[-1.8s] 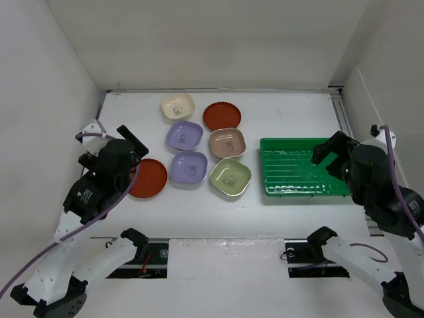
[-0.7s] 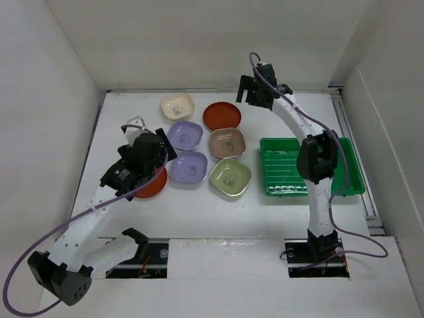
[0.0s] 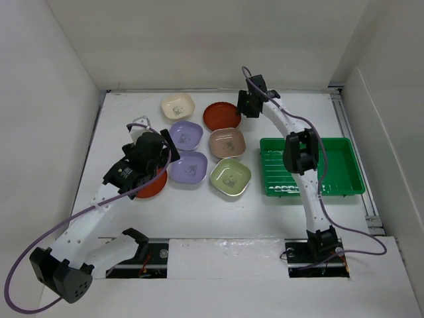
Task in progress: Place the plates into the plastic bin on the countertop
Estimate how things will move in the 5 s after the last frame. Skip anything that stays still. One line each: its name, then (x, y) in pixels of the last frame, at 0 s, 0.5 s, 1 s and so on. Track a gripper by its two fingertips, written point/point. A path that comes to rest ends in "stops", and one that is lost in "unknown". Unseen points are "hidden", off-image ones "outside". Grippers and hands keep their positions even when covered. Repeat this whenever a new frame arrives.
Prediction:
round red plate: (222, 117) (224, 117) (241, 97) (277, 123) (287, 145) (288, 160) (286, 167) stops
round red plate: (146, 178) (146, 178) (146, 178) (146, 178) (146, 178) (146, 178) (146, 178) (146, 178) (146, 178) (142, 166) (159, 134)
robot's left gripper: (148, 158)/(173, 149) (148, 158)/(173, 149) (147, 158)/(173, 149) (146, 158)/(171, 148) (146, 158)/(171, 148) (144, 161)/(169, 150) (126, 166)/(144, 147) (135, 196)/(147, 175) (141, 203)/(146, 191) (137, 192)/(137, 191) (133, 140)/(134, 140)
robot's right gripper: (237, 115)/(248, 117) (243, 120)/(243, 120) (257, 108)/(257, 108) (300, 130)/(300, 130) (311, 162)/(311, 162) (302, 165)/(312, 177) (285, 150)/(302, 163) (261, 157)/(279, 162) (260, 158)/(277, 161) (261, 157)/(278, 160) (239, 154)/(256, 155)

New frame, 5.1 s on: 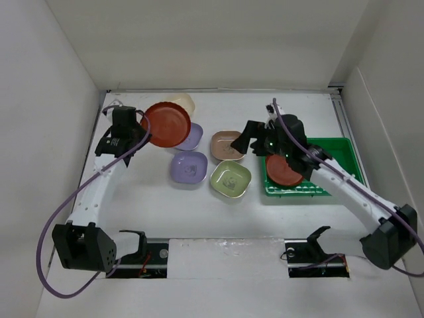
round red plate: (166, 125) (206, 146) (202, 147) (257, 137) (296, 153) (287, 166) stops
robot's left gripper: (146, 136)/(146, 136) (183, 146)/(184, 146) (179, 145)/(180, 145) (164, 138)/(188, 129) (162, 142)/(185, 132) (160, 143)/(182, 132) (150, 157)/(171, 143) (133, 154)/(154, 139) (134, 153)/(157, 140) stops
robot's right gripper: (232, 144)/(250, 145) (207, 132)/(223, 132) (221, 138)/(221, 138) (278, 139)/(278, 139) (316, 163)/(316, 163) (300, 154)/(315, 169) (255, 141)/(274, 148) (217, 182)/(235, 177) (217, 193)/(231, 187) (218, 189)/(235, 184) (238, 188)/(254, 189)

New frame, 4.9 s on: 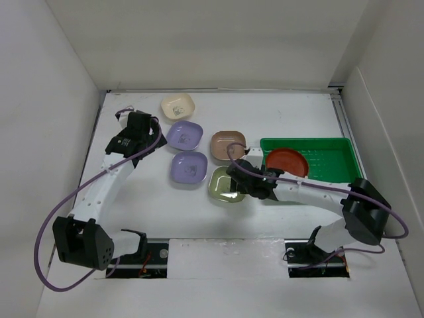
square green plate: (227, 184) (227, 184) (251, 167) (289, 152) (287, 163) (286, 165) (286, 165) (286, 165) (286, 165) hidden hidden
square purple plate: (189, 168) (189, 168) (189, 168) (189, 168) (189, 168) (189, 168) (189, 168) (189, 189) (259, 164) (290, 158) (286, 165)
robot's left gripper: (136, 153)/(159, 141) (137, 153)/(160, 140) (137, 153)/(160, 140) (139, 154)/(162, 142) (138, 153)/(161, 141) (121, 158)/(139, 141) stops
robot's right gripper: (234, 184)/(251, 185) (247, 191)/(249, 192) (256, 186)/(256, 186) (304, 165)/(304, 165) (289, 161)/(305, 175) (208, 156)/(229, 158) (202, 166)/(210, 166) (207, 184)/(207, 184) (293, 149)/(293, 149) (307, 166)/(308, 166) (269, 145)/(288, 156)

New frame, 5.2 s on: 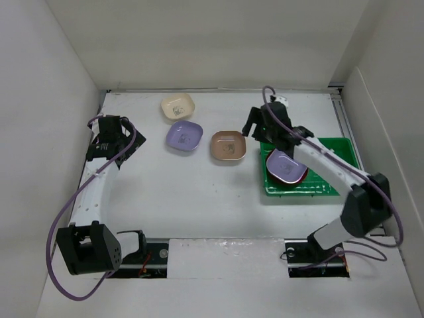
square brown plate: (228, 146) (228, 146) (233, 138) (269, 130) (291, 157) (287, 165) (287, 165) (287, 165) (287, 165) (287, 165) hidden
square purple plate: (185, 136) (185, 136) (185, 136) (185, 136) (185, 136) (185, 136) (185, 136) (191, 141) (230, 150) (283, 151) (287, 163)
robot's right gripper: (245, 130)/(263, 135) (234, 142)/(250, 144) (244, 146)/(244, 146) (288, 145)/(288, 145) (299, 158)/(312, 172) (245, 141)/(265, 149) (195, 136)/(213, 139) (201, 144)/(203, 144) (240, 148)/(240, 148) (304, 167)/(304, 167) (290, 157)/(308, 171)

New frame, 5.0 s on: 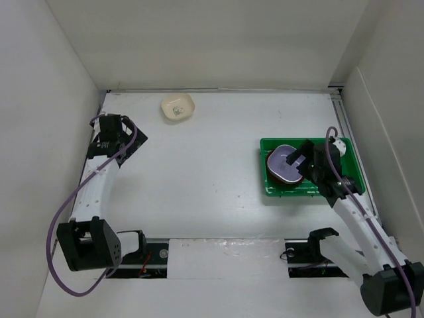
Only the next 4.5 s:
square cream plate: (178, 107) (178, 107) (178, 109) (184, 121) (212, 140) (225, 153) (275, 148) (288, 163) stops
robot's left gripper: (125, 156)/(143, 139) (157, 118)/(171, 102) (165, 118)/(171, 112) (169, 132)/(170, 131) (196, 153)/(197, 153) (181, 160)/(206, 156) (163, 154)/(190, 148) (162, 156)/(189, 151) (152, 151)/(179, 142) (108, 169)/(130, 156)
robot's right gripper: (289, 157)/(306, 170) (258, 165)/(278, 172) (254, 167)/(273, 173) (245, 164)/(265, 168) (227, 147)/(246, 148) (235, 153)/(235, 153) (290, 157)/(290, 157) (294, 157)/(310, 172) (316, 139)/(335, 154) (339, 169)/(362, 177)

